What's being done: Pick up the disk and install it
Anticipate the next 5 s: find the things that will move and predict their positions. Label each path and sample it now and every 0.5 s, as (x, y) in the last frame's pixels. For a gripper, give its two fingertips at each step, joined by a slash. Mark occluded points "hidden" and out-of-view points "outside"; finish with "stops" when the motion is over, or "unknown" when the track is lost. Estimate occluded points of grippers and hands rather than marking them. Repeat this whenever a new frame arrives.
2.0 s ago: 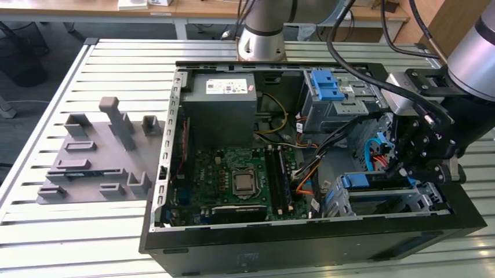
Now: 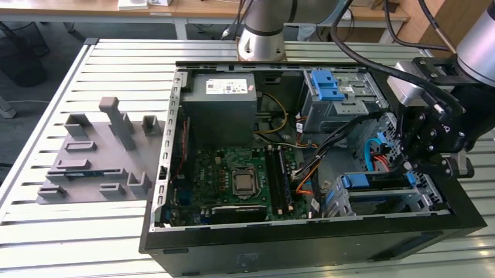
black robot gripper: (391, 171)/(388, 167) (391, 171)/(388, 167) (391, 171)/(388, 167) (391, 171)/(388, 167) (391, 171)/(388, 167) (391, 171)/(388, 167) (390, 171)/(387, 166) (388, 168)/(385, 163) (386, 164)/(383, 160) (387, 159)/(384, 154) (386, 154)/(383, 149)

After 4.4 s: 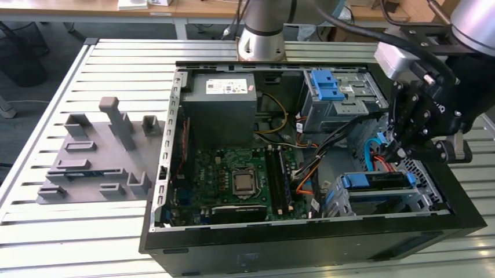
black robot gripper: (387, 160)/(384, 155) (387, 154)/(383, 150) (384, 151)/(381, 146) (383, 148)/(380, 143) (382, 146)/(379, 141) (381, 147)/(378, 143) (380, 149)/(377, 144) (379, 150)/(376, 146) (378, 152)/(375, 147) stops

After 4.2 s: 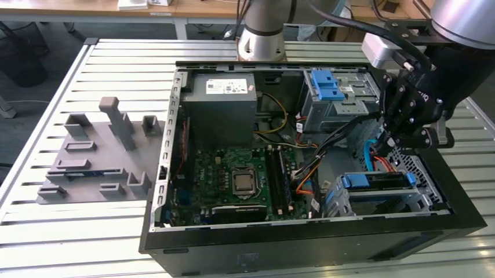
black robot gripper: (377, 152)/(374, 148) (377, 153)/(374, 149) (376, 154)/(373, 150) (376, 155)/(373, 151) (376, 156)/(373, 152) (376, 157)/(373, 152) (376, 158)/(372, 151) (376, 159)/(372, 151) (375, 160)/(372, 153) (374, 162)/(371, 156) (375, 165)/(372, 158)

